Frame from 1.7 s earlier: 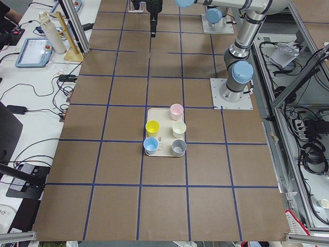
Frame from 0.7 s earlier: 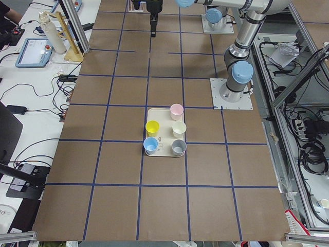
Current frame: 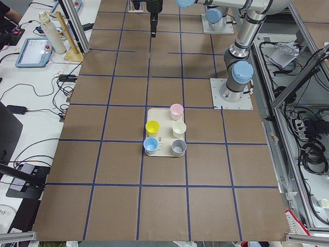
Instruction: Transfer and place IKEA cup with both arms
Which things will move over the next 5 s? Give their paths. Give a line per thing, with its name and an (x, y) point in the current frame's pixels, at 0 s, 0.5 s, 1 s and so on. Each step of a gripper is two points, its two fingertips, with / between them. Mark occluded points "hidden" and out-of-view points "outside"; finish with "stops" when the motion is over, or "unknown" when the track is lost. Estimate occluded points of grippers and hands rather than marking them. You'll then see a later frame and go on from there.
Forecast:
robot's left gripper: (153, 37)/(154, 27) (153, 37)/(154, 27) (153, 37)/(154, 27) (153, 37)/(154, 27) (155, 37)/(155, 25) (161, 46)/(158, 30) (158, 37)/(154, 21) (160, 21)/(156, 5) (160, 12)/outside (160, 10)/outside (160, 8)/outside
robot's right gripper: outside outside outside outside outside (151, 3)/(152, 2) outside outside stops

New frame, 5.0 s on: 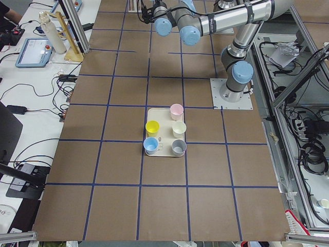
light blue cup: hidden hidden hidden hidden hidden hidden hidden (153, 3) (153, 38) (153, 66) (153, 82)
robot's left gripper: (160, 8)/outside (158, 8)/outside (158, 6)/outside (157, 3)/outside outside outside outside (154, 9)/(154, 9) (154, 45)/(154, 45) (151, 83)/(151, 82) (150, 106)/(150, 105)

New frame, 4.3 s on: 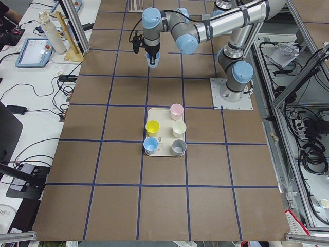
light blue cup: (153, 60) (153, 76) (153, 92) (153, 108) stops
robot's left gripper: (152, 69)/(152, 69) (150, 99)/(150, 99) (150, 114)/(151, 113) (152, 115)/(152, 115) (152, 115)/(152, 115) (153, 115)/(153, 115) (153, 117)/(153, 114) (152, 118)/(154, 108) (148, 105)/(150, 94) (144, 68)/(146, 58) (156, 45)/(157, 34)

